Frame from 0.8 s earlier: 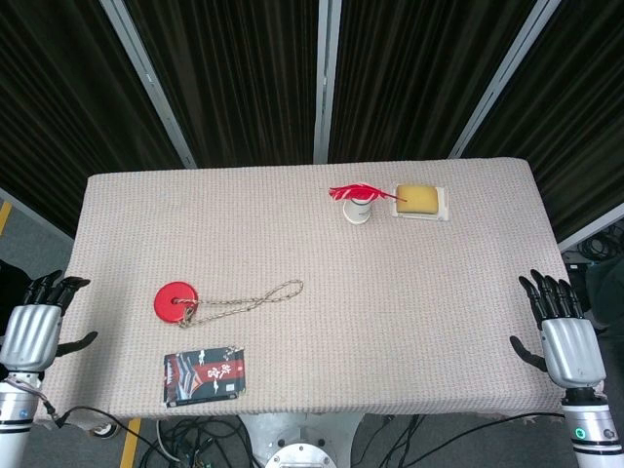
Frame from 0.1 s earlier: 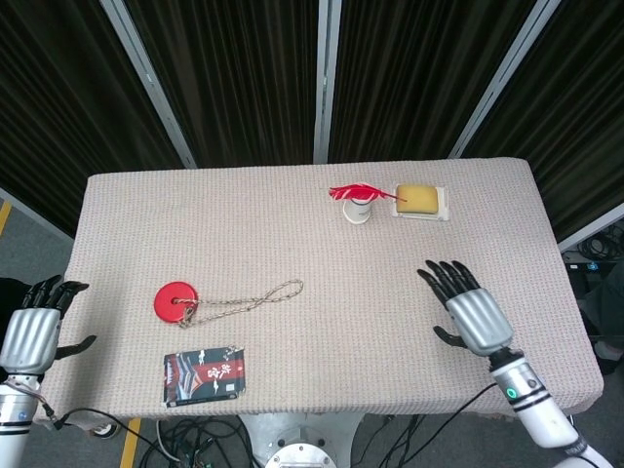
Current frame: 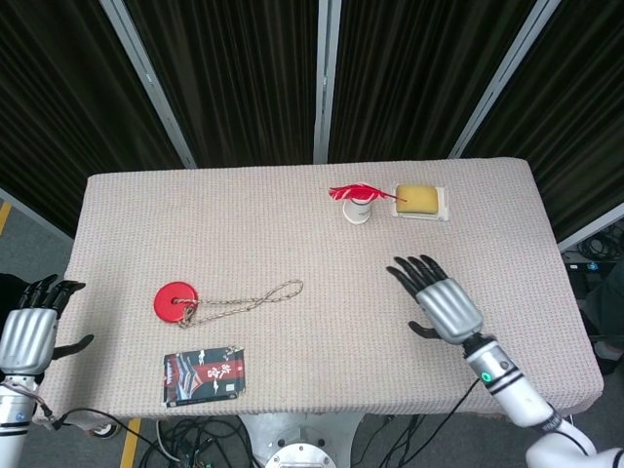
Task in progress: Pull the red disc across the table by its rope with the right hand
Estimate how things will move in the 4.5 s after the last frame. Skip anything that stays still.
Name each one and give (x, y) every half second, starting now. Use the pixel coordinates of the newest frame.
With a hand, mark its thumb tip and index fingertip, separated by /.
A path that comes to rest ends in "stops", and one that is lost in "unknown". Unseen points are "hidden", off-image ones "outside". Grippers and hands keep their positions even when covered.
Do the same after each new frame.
red disc: (175, 302) (175, 302) (175, 302) (175, 302) (177, 302) (184, 303) (233, 305) (349, 297) (428, 288) (441, 286)
braided rope loop: (241, 303) (241, 303) (241, 303) (241, 303) (241, 308) (246, 308) (296, 296) (419, 278) (496, 267) (456, 265)
left hand: (93, 335)/(85, 285) (83, 337)/(73, 286) (80, 337)/(70, 286) (79, 337)/(68, 286) (80, 337)/(69, 286) (81, 338)/(70, 287) (85, 338)/(75, 288) (93, 338)/(86, 288) stops
right hand: (409, 323)/(387, 267) (322, 324)/(290, 279) (301, 327)/(269, 285) (300, 328)/(269, 287) (301, 325)/(272, 285) (304, 312)/(285, 289) (356, 288)/(348, 279) (483, 271)/(480, 261) (550, 265)/(551, 253) (475, 264)/(472, 253)

